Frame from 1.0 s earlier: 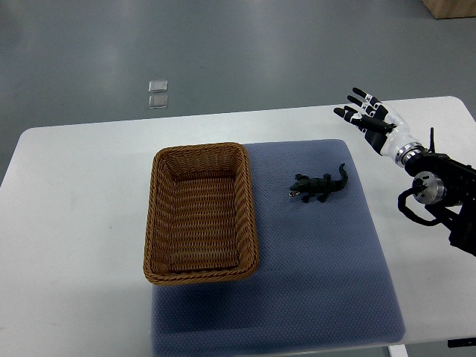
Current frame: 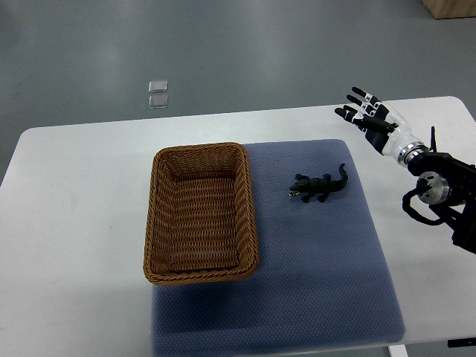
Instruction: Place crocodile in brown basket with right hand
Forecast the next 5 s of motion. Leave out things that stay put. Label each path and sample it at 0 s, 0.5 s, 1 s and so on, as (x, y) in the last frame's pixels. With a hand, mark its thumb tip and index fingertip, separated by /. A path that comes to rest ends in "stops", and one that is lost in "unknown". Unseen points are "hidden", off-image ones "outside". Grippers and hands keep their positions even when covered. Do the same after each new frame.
dark green toy crocodile: (319, 185) (319, 185) (319, 185) (319, 185) (319, 185) (319, 185) (319, 185) (319, 185) (320, 186) (317, 177) (306, 149)
right robot hand: (353, 120)/(335, 110) (355, 121)/(337, 111) (355, 121)/(338, 111) (332, 128)/(318, 105) (309, 144)/(295, 103) (318, 168)/(292, 131) (327, 191)/(288, 159) (335, 202)/(294, 171) (337, 197)/(301, 174) (334, 184)/(302, 166) (325, 158)/(299, 136)

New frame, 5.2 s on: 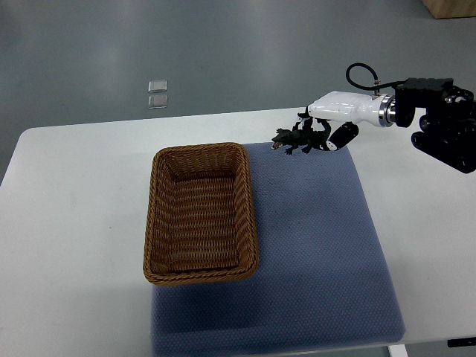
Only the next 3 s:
dark green toy crocodile: (302, 138) (238, 139) (202, 179) (212, 209) (217, 223) (217, 226) (217, 229)
right robot hand: (322, 147)/(298, 123) (261, 147)/(231, 127) (229, 185)/(192, 165) (232, 196)/(185, 172) (257, 181)/(214, 159) (297, 149)/(265, 132) (337, 116)/(317, 105)

